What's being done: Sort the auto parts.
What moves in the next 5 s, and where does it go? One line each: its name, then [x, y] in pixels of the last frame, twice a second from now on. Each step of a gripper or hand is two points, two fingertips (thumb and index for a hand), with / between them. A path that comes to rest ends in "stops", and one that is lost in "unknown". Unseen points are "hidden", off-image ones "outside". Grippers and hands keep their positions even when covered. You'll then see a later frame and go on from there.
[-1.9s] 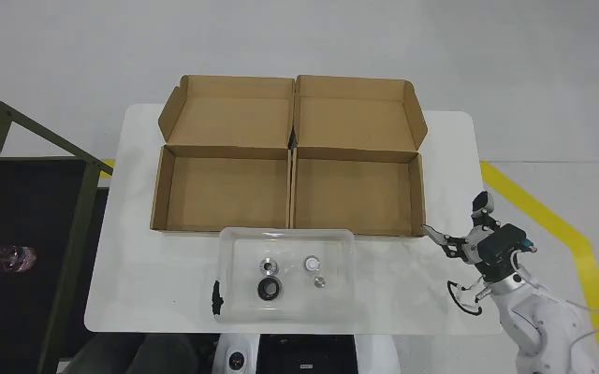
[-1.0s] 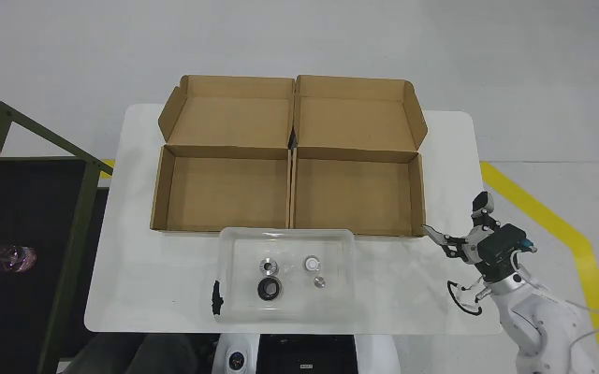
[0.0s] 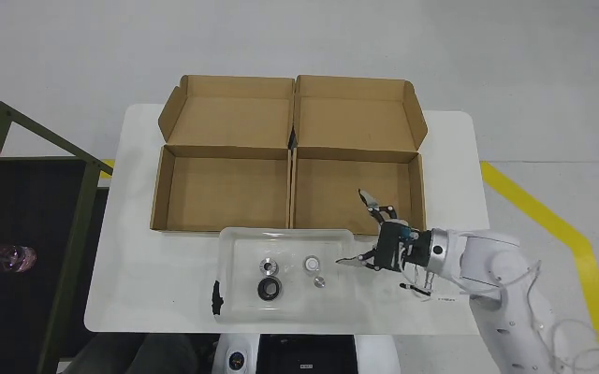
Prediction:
small white bottle: [312, 265] [312, 265] [312, 265] [312, 265] [311, 264] [307, 264] [302, 260] [315, 232] [326, 199] [322, 180] [318, 175]
robot's right gripper: [338, 265]/[355, 194] [314, 285]/[315, 214] [305, 306]/[297, 237] [306, 304]/[300, 237] [305, 297]/[300, 245] [300, 273]/[299, 255] [289, 273]/[287, 253] [304, 241]/[305, 220] [319, 205]/[323, 186] [314, 183]/[318, 166] [307, 174]/[312, 160]

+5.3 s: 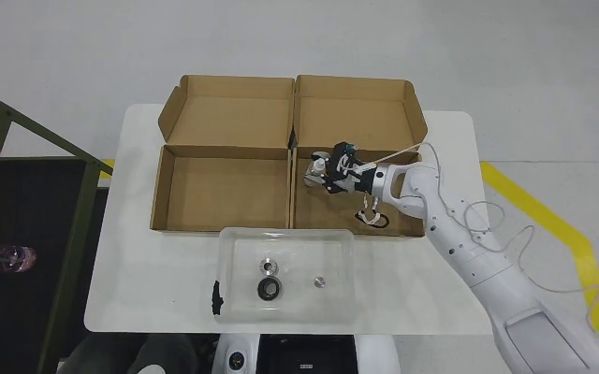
small silver-capped part: [319, 281] [319, 281] [319, 281] [319, 281] hidden hidden [319, 281] [319, 281] [316, 281] [302, 272] [292, 253]
robot's right gripper: [306, 175]/[311, 161] [304, 192]/[320, 143] [307, 210]/[319, 147] [311, 248]/[318, 178] [312, 285]/[311, 215] [317, 307]/[312, 240] [321, 312]/[314, 248] [324, 310]/[316, 250] [316, 286]/[314, 276] [298, 275]/[297, 269] [286, 256]/[286, 250]

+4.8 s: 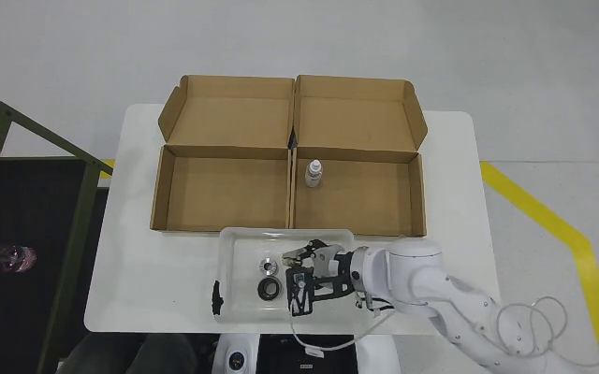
small silver-capped part: [291, 262] [293, 241] [307, 220] [323, 201] [335, 194] [337, 191] hidden hidden hidden [334, 186] [334, 186]
robot's right gripper: [289, 264]/[289, 258] [290, 243]/[290, 237] [302, 223]/[303, 217] [322, 204]/[323, 198] [331, 198]/[332, 193] [331, 194]/[332, 189] [334, 190]/[334, 185] [330, 197]/[332, 181] [327, 201]/[330, 174] [319, 217]/[322, 185] [306, 254]/[307, 210]

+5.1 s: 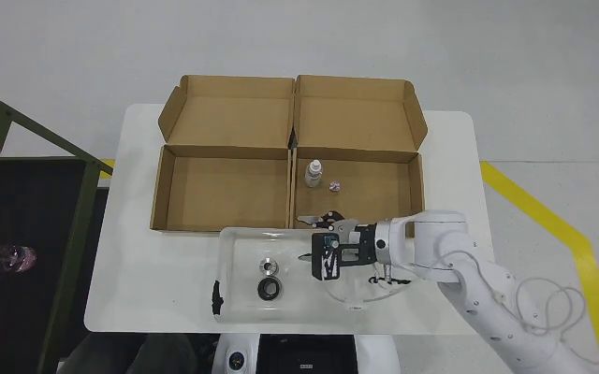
silver metal bushing: [269, 267] [269, 267] [269, 267] [269, 267] [269, 267] [269, 267] [268, 267] [265, 266] [262, 261] [260, 254] [258, 247]
robot's right gripper: [301, 260]/[301, 215] [282, 281]/[277, 240] [278, 277]/[273, 244] [276, 275]/[271, 244] [274, 278]/[268, 247] [271, 281]/[264, 251] [269, 283]/[261, 254] [266, 278]/[260, 257] [257, 276]/[253, 258] [252, 276]/[248, 256] [255, 260]/[252, 239]

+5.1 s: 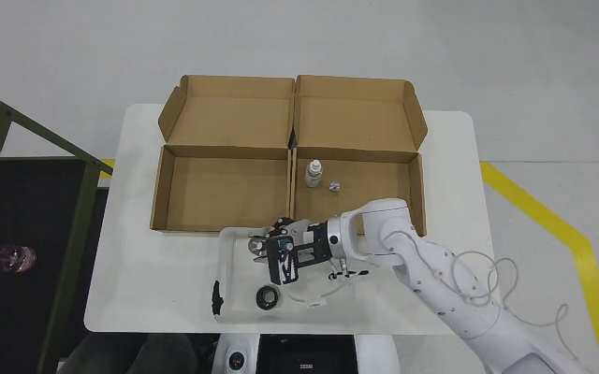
silver metal bushing: [257, 246] [260, 219] hidden hidden hidden hidden [266, 180] stops
human hand: outside outside outside outside [62, 357]/[99, 344] [66, 352]/[100, 341] [69, 352]/[102, 341] [58, 365]/[87, 354] outside outside outside
robot's right gripper: [256, 257]/[253, 236] [257, 232]/[256, 210] [260, 205]/[260, 185] [258, 191]/[259, 173] [259, 182]/[259, 165] [258, 187]/[258, 170] [261, 189]/[261, 172] [255, 188]/[253, 163] [241, 207]/[239, 178] [259, 246]/[255, 213] [260, 277]/[255, 242]

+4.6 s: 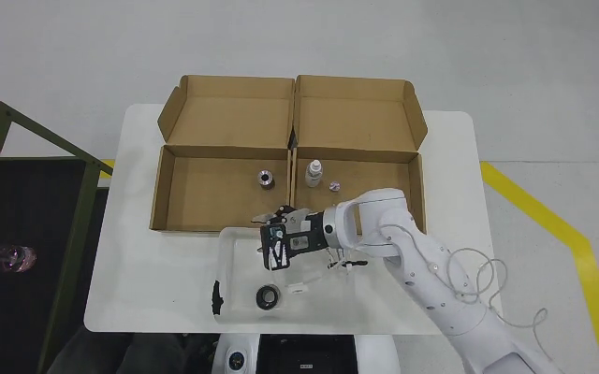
black bearing ring: [268, 296] [268, 296] [268, 296] [268, 296] [267, 296] [263, 294] [258, 287] [253, 278] [254, 268] [254, 255] [253, 232]
robot's right gripper: [261, 251]/[257, 217] [261, 285]/[255, 250] [272, 309]/[262, 269] [279, 316]/[268, 275] [271, 313]/[259, 274] [264, 310]/[253, 276] [258, 302]/[249, 274] [252, 292]/[244, 263] [255, 283]/[247, 252] [254, 272]/[247, 240] [250, 246]/[244, 214]

